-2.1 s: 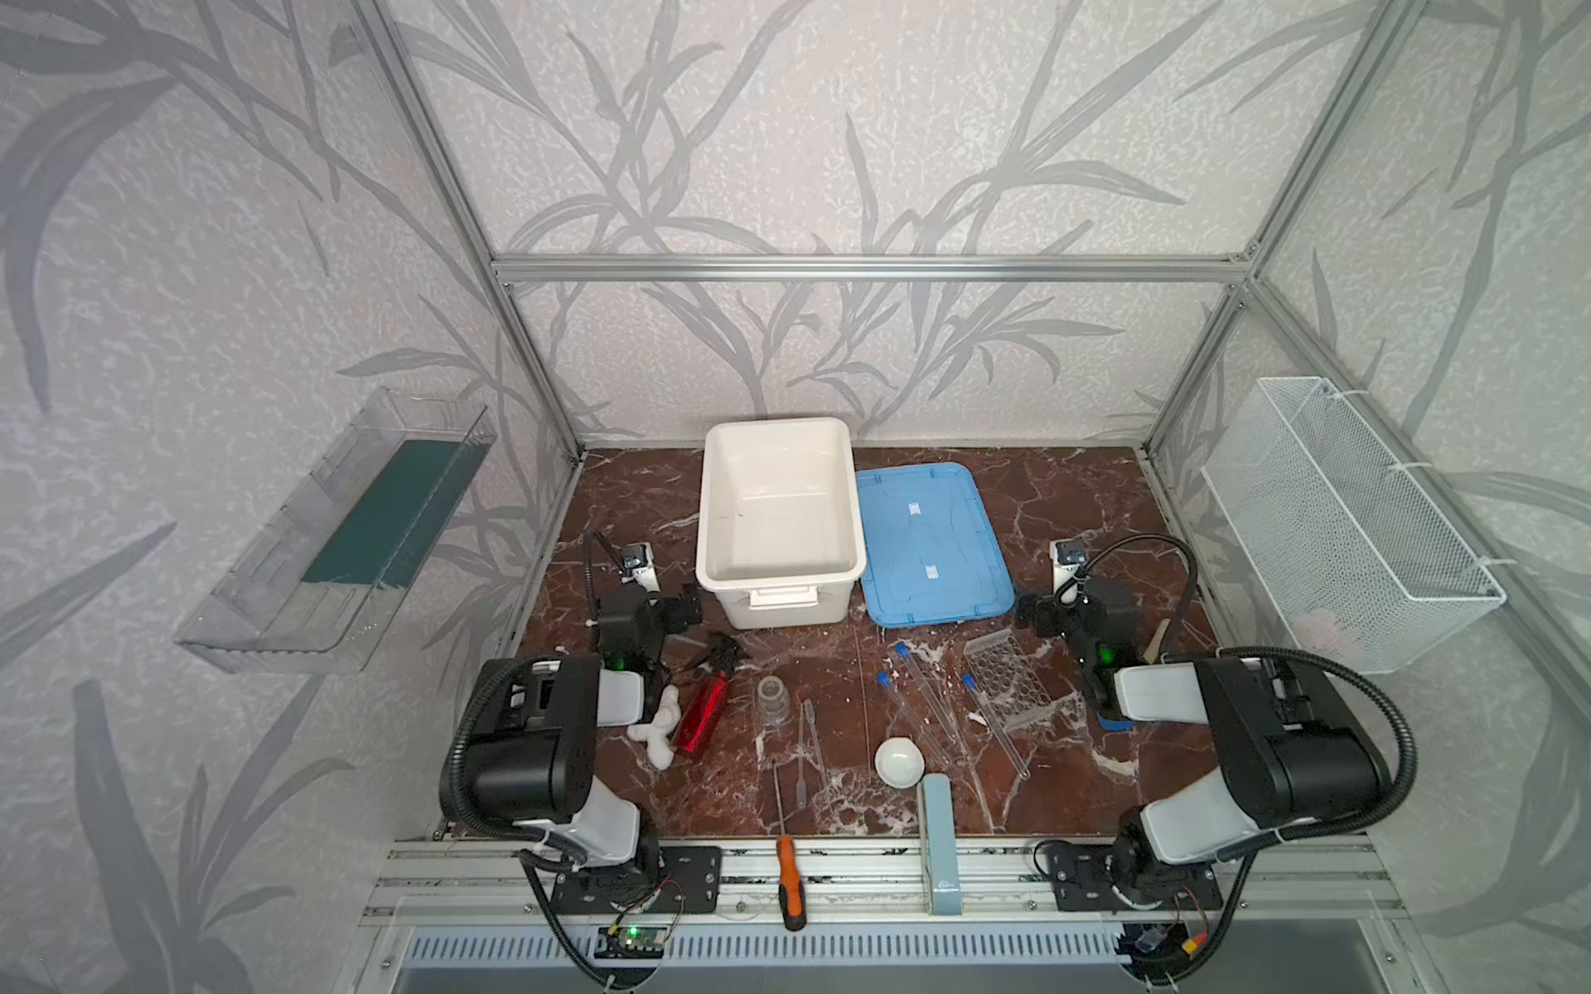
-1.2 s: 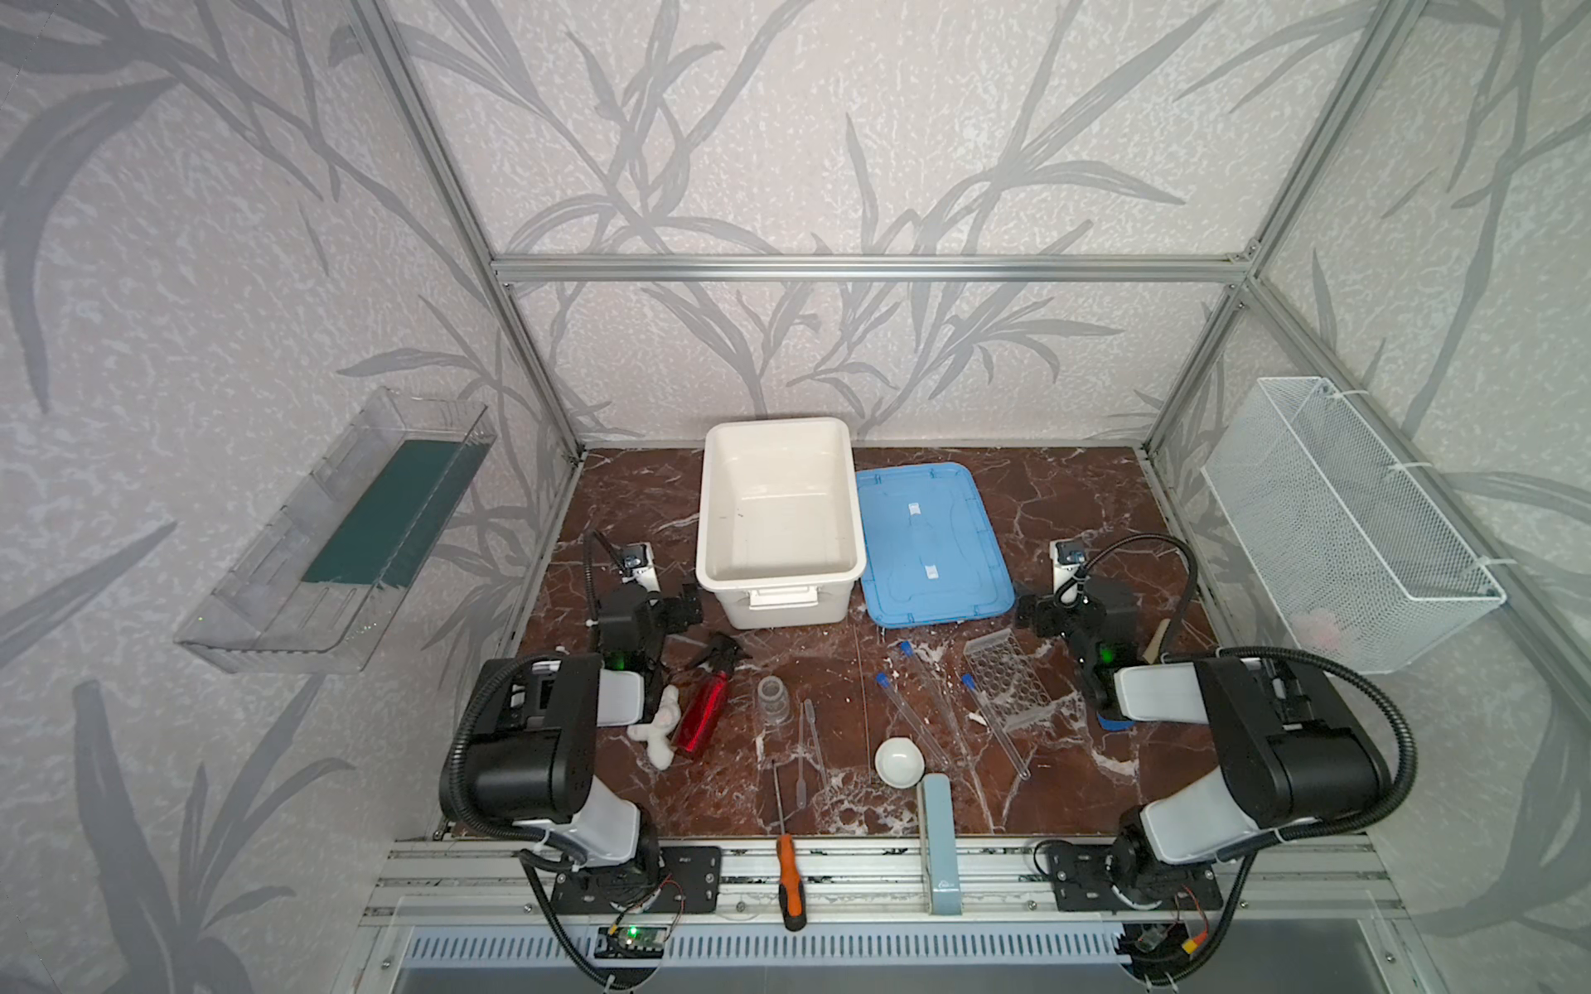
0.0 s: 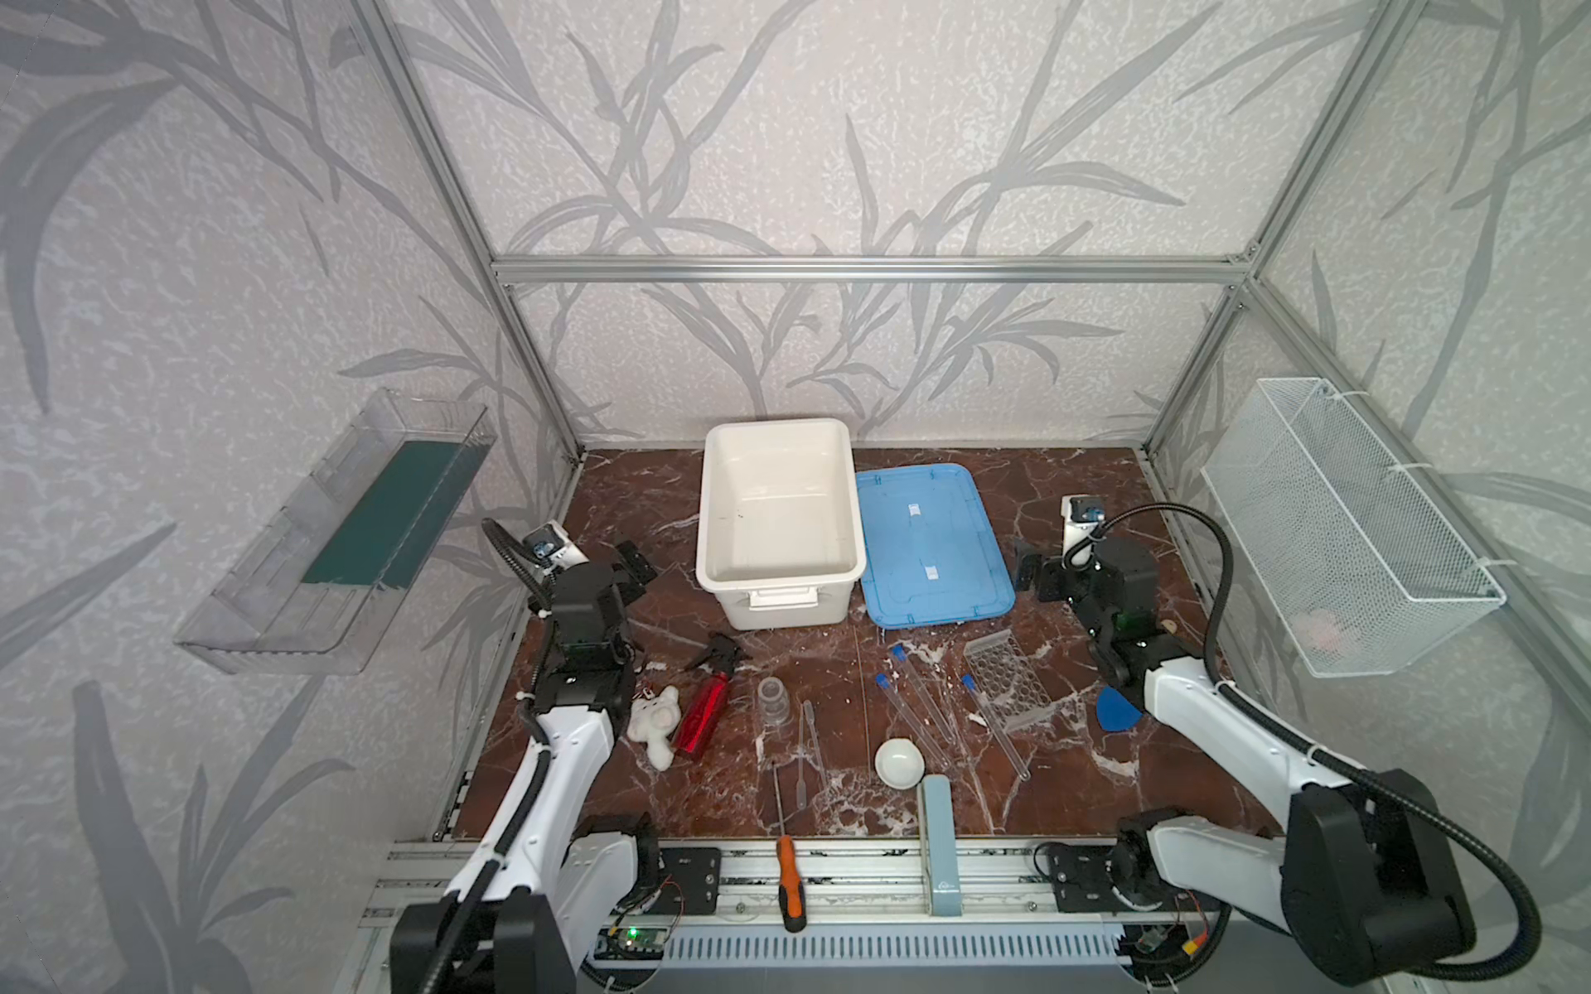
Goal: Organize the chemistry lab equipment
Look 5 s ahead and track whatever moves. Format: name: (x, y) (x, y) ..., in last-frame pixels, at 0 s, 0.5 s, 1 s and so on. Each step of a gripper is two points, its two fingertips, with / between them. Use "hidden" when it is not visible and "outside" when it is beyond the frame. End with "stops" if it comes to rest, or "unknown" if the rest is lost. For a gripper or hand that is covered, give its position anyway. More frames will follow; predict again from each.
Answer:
blue-capped test tube: (925, 686) (925, 686) (925, 686) (925, 686) (925, 686) (925, 686) (925, 686) hidden (937, 678) (940, 609) (940, 619)
robot's left gripper: (559, 572)/(619, 535) (677, 523)/(740, 504) (862, 601)/(921, 608) (880, 671)/(920, 664) (884, 708)/(912, 694) (885, 712)/(906, 700) (893, 709)/(906, 702) (900, 695)/(908, 691) (915, 614)/(922, 612) (939, 596)/(946, 600) (946, 608)/(952, 613)
robot's right gripper: (1016, 541)/(1080, 536) (991, 561)/(1046, 554) (1000, 573)/(1056, 569) (1002, 594)/(1059, 591) (1004, 605)/(1060, 601) (1004, 608)/(1059, 602) (1005, 605)/(1060, 600) (1007, 605)/(1063, 600) (1020, 587)/(1070, 592) (985, 563)/(1019, 565) (942, 579)/(964, 578)

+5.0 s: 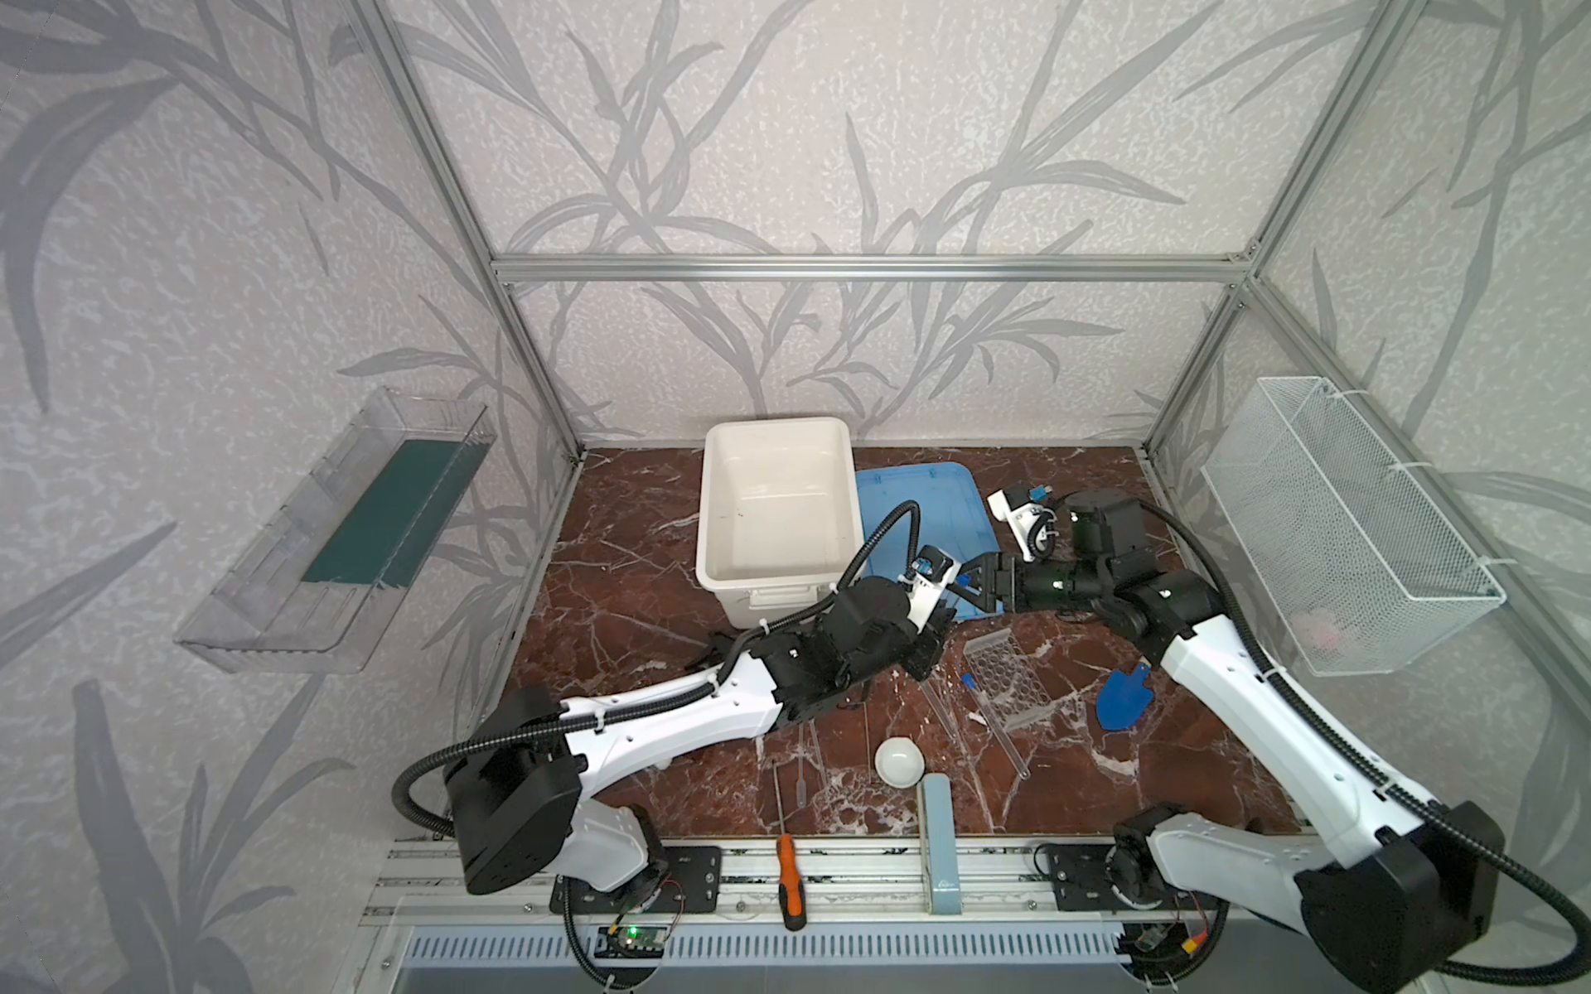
blue-capped test tube: (940, 619) (941, 619) (959, 619) (992, 620) (1012, 624) (1022, 630) stops
robot's left gripper: (946, 608)/(952, 613) (945, 607)/(951, 612) (933, 597)/(972, 629) (925, 593)/(986, 601) (922, 615)/(985, 617) (937, 628)/(998, 634) (939, 626)/(1000, 633) (913, 631)/(976, 636) (906, 654)/(962, 662) (907, 673)/(948, 681) (902, 684)/(932, 689)
robot's right gripper: (942, 580)/(965, 580) (942, 584)/(953, 584) (948, 587)/(955, 587) (1006, 578)/(1016, 576) (1028, 578)/(1039, 576) (1021, 591)/(1032, 589) (1014, 597)/(1033, 593) (1013, 591)/(1081, 585) (1013, 591)/(1078, 585) (1012, 636)/(1075, 627) (1017, 640)/(1080, 632)

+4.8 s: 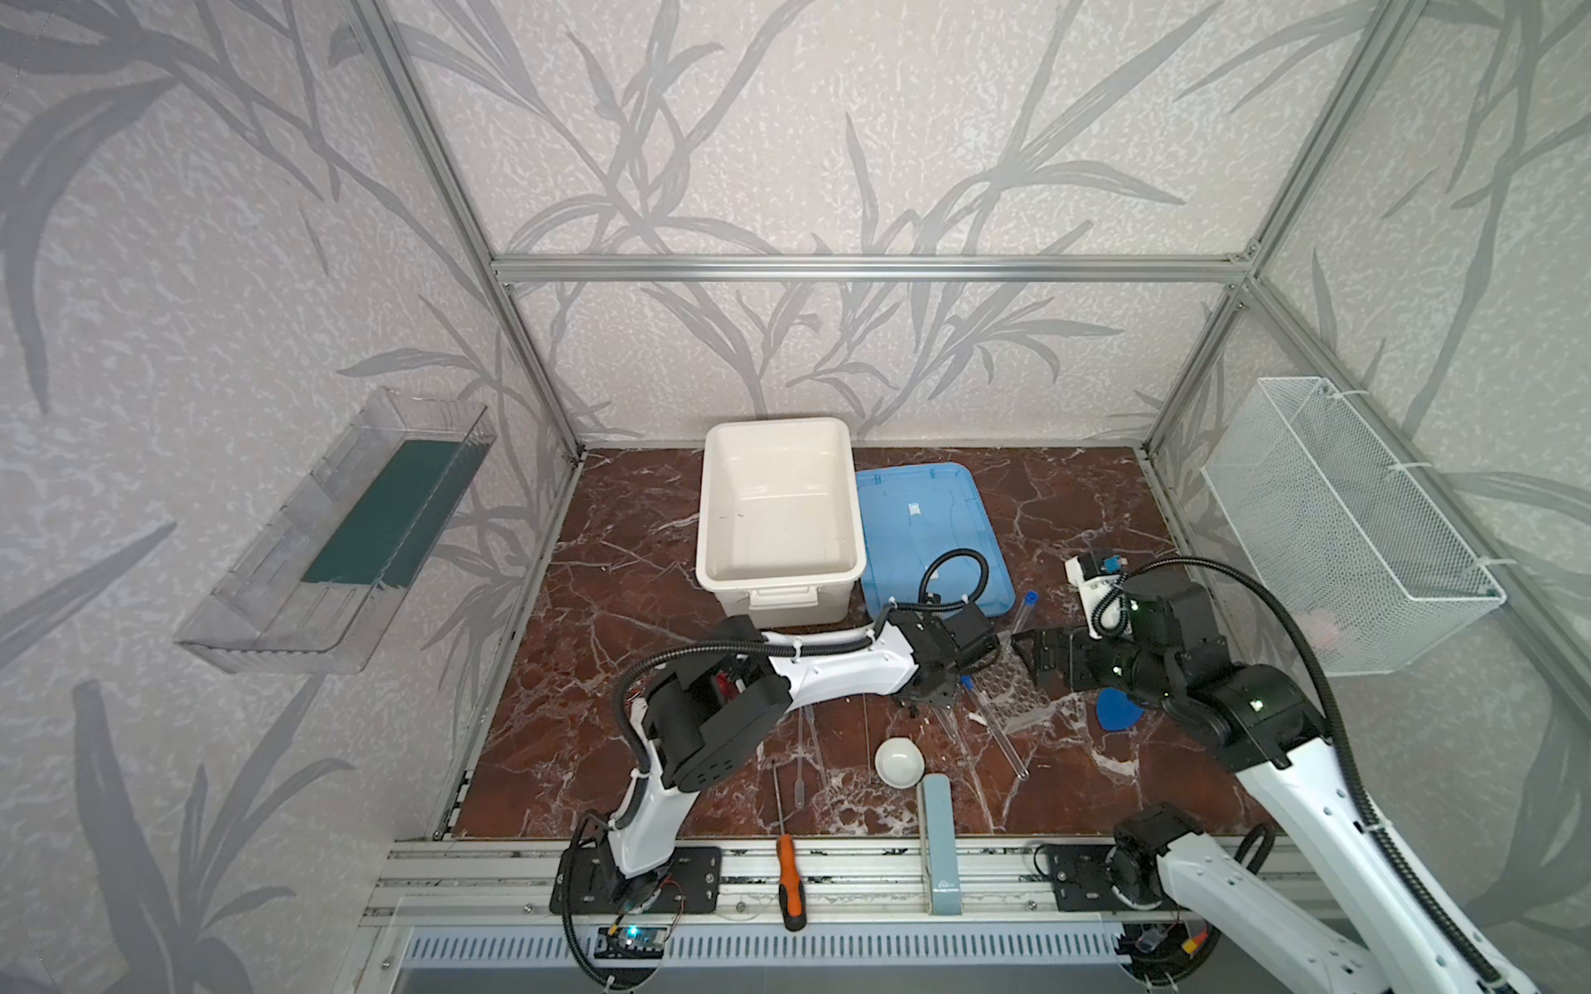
blue-capped test tube: (910, 716) (910, 716) (910, 716) hidden hidden hidden hidden (940, 624) (945, 624) (1002, 636) (1028, 649)
robot's left gripper: (900, 680)/(936, 686) (908, 693)/(934, 697) (913, 695)/(928, 697) (920, 690)/(931, 692) (932, 668)/(943, 670) (945, 631)/(953, 636) (946, 626)/(953, 630) (943, 622)/(950, 626) (930, 612)/(967, 634) (920, 613)/(978, 636) (943, 628)/(999, 648)
robot's right gripper: (1014, 640)/(1076, 631) (1020, 638)/(1084, 630) (1019, 631)/(1083, 624) (1017, 627)/(1080, 621) (1027, 599)/(1083, 603) (988, 577)/(1021, 579) (941, 570)/(959, 568) (945, 567)/(956, 567) (950, 571)/(957, 571) (1004, 592)/(1014, 587) (1041, 617)/(1052, 614)

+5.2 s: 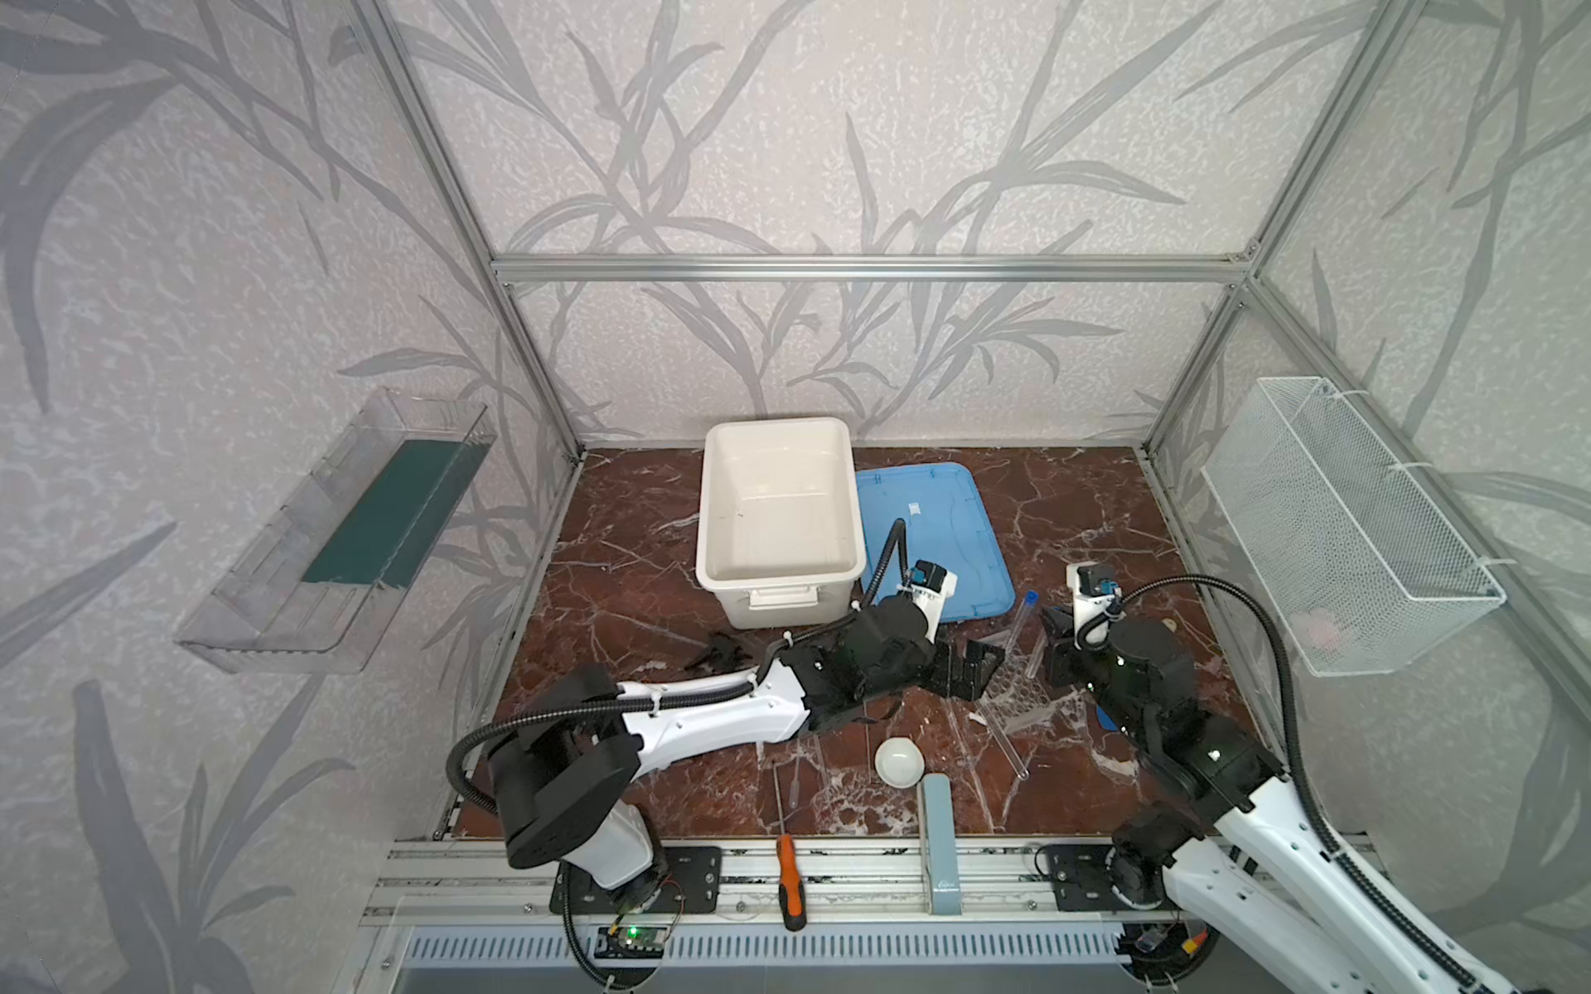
blue-capped test tube: (992, 721) (992, 721) (992, 721) (992, 721) (992, 721) (992, 721) (992, 721) (992, 721) (960, 713) stops
robot's left gripper: (946, 635)/(1002, 655) (954, 642)/(1009, 660) (956, 647)/(1011, 665) (955, 644)/(1011, 662) (951, 660)/(1004, 682) (958, 681)/(993, 695) (960, 688)/(988, 700) (959, 687)/(986, 699) (946, 683)/(964, 690) (919, 658)/(935, 663) (917, 681)/(955, 692)
robot's right gripper: (1043, 610)/(1055, 607) (1041, 610)/(1053, 608) (1041, 611)/(1054, 609) (1034, 623)/(1059, 620) (1059, 608)/(1130, 615) (1083, 621)/(1157, 630) stops

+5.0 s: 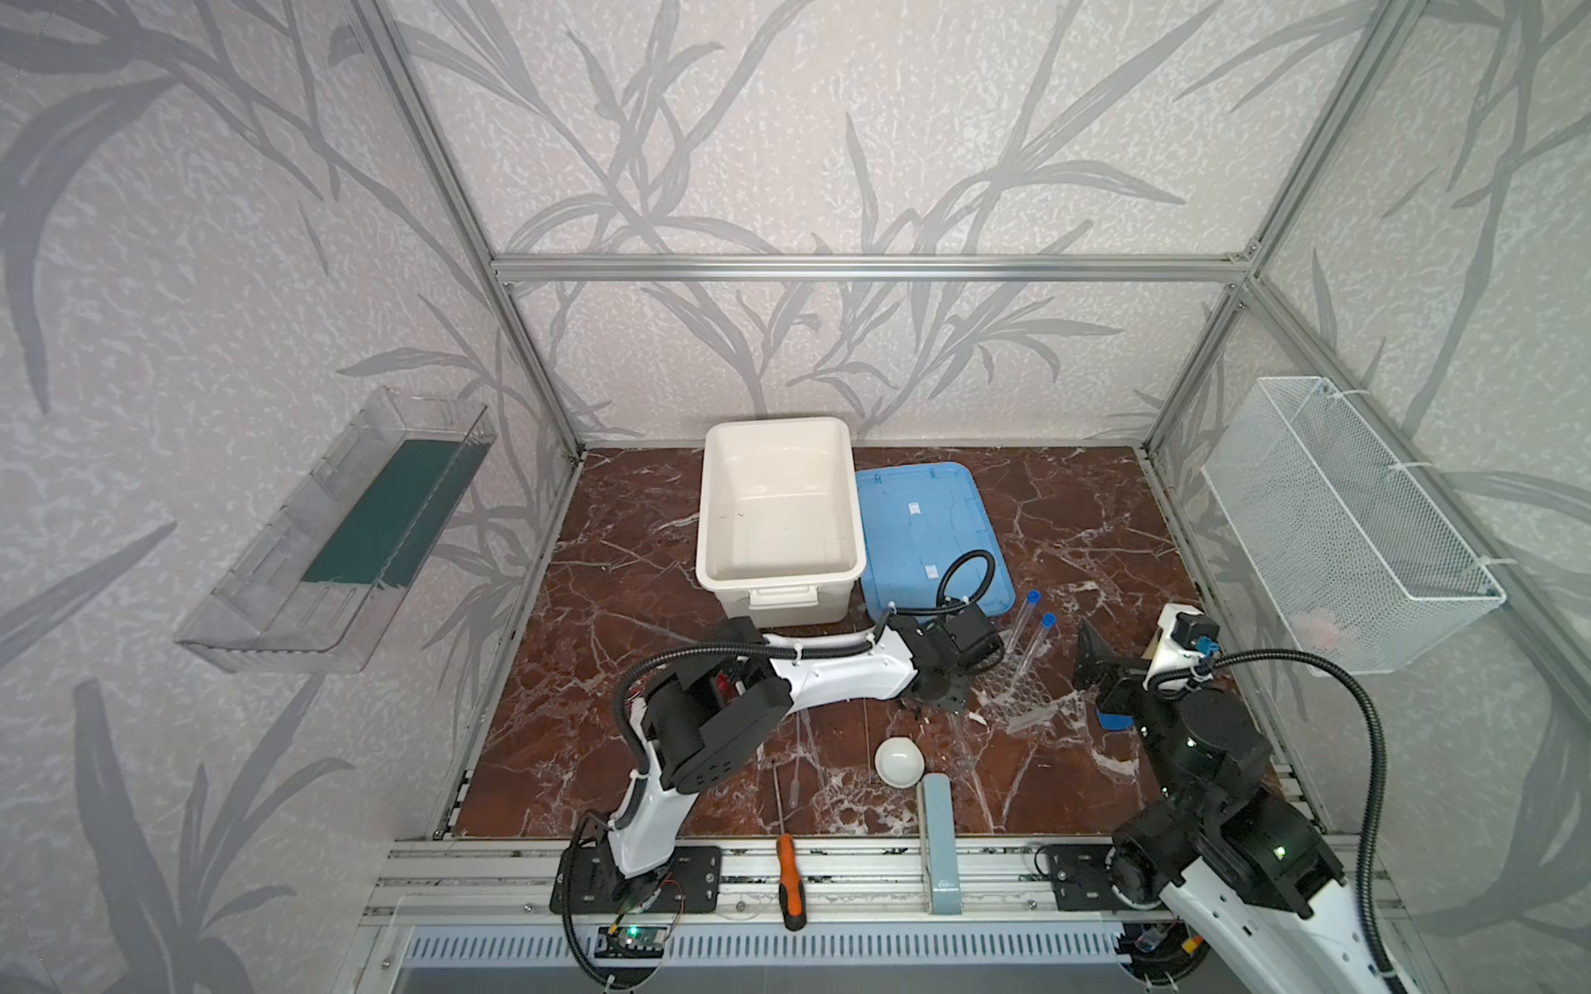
blue-capped test tube: (950, 711) (950, 711) (950, 711) (948, 710) (942, 695) (939, 646) (936, 615) (935, 621) (947, 624) (999, 630) (1061, 652)
robot's left gripper: (917, 681)/(955, 692) (935, 704)/(960, 713) (939, 710)/(958, 717) (941, 707)/(954, 713) (929, 691)/(940, 694) (935, 645)/(945, 649) (931, 615)/(941, 620) (932, 620)/(942, 625) (934, 625)/(946, 632) (930, 608)/(990, 635) (947, 625)/(1005, 651)
robot's right gripper: (1082, 623)/(1157, 631) (1082, 623)/(1157, 631) (1081, 623)/(1157, 631) (1056, 627)/(1129, 628) (1057, 623)/(1130, 624) (1041, 587)/(1108, 583) (948, 577)/(992, 567) (931, 588)/(948, 584) (936, 594)/(943, 593) (1002, 601)/(1012, 597) (1064, 625)/(1077, 623)

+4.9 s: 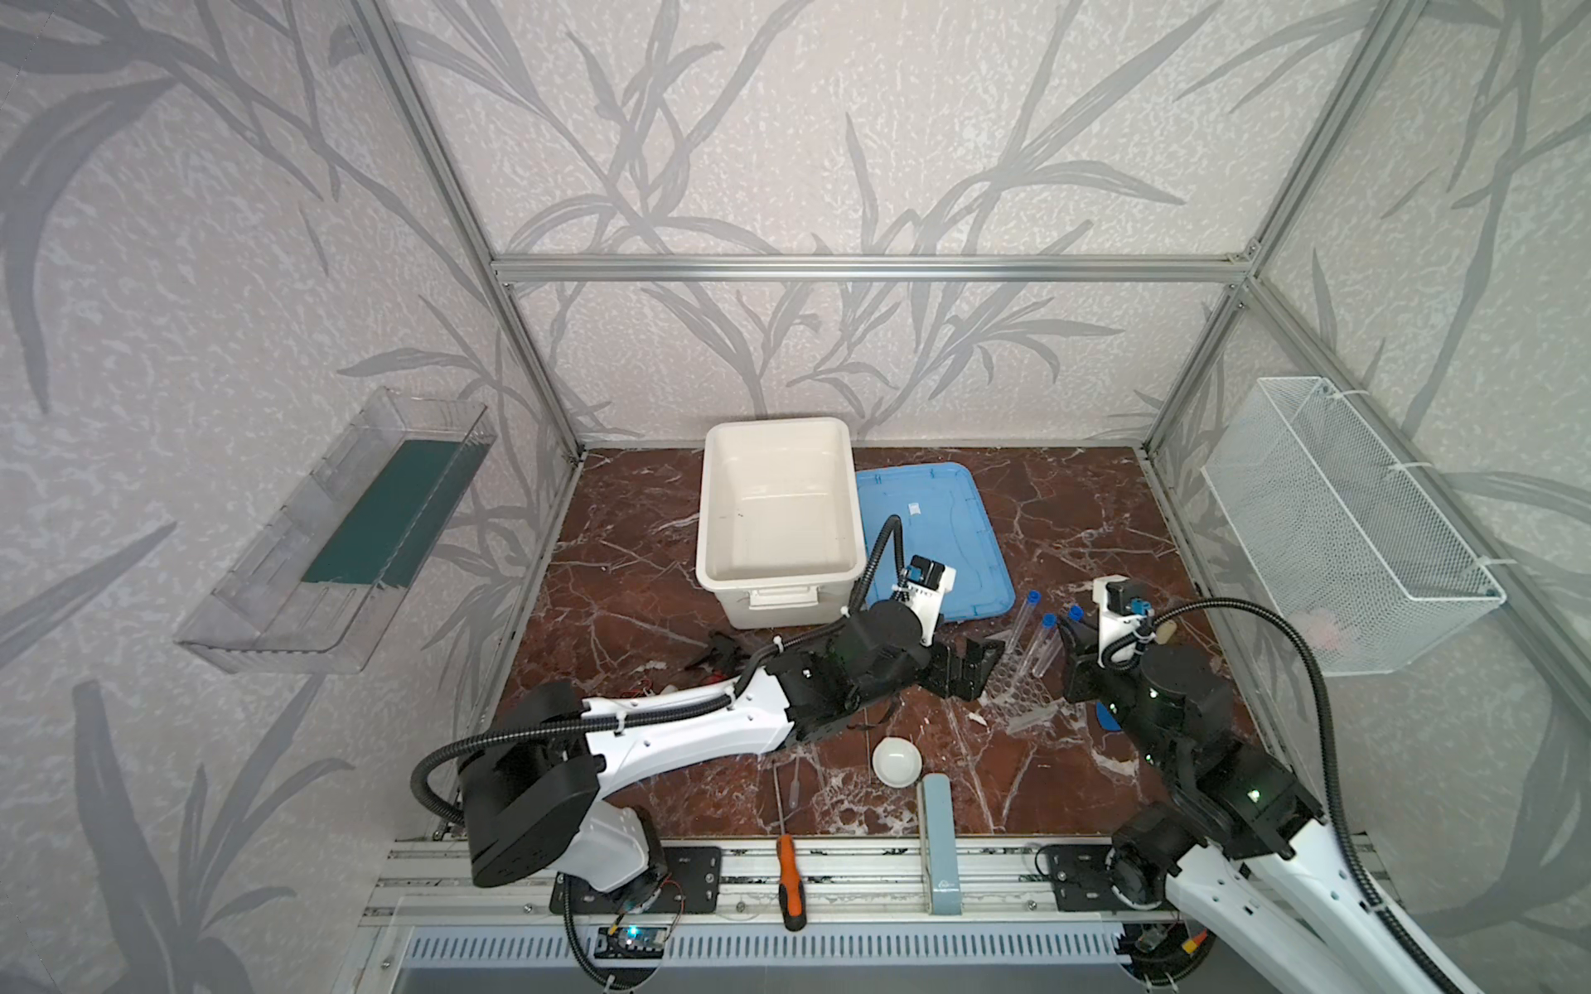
robot's left gripper: (943, 622)/(1002, 647) (959, 635)/(1017, 663) (962, 638)/(1019, 665) (950, 637)/(1009, 661) (835, 505)/(904, 509) (668, 504)/(722, 493) (696, 516)/(718, 511) (688, 552)/(702, 544) (702, 587)/(732, 560) (761, 586)/(798, 555) (836, 554)/(882, 520)
robot's right gripper: (1058, 618)/(1070, 616) (1066, 633)/(1078, 632) (1061, 640)/(1073, 639) (1052, 640)/(1092, 639) (1047, 585)/(1122, 582) (925, 559)/(982, 532) (872, 600)/(919, 565) (842, 624)/(881, 584) (843, 622)/(882, 583) (860, 614)/(905, 574) (912, 577)/(969, 557)

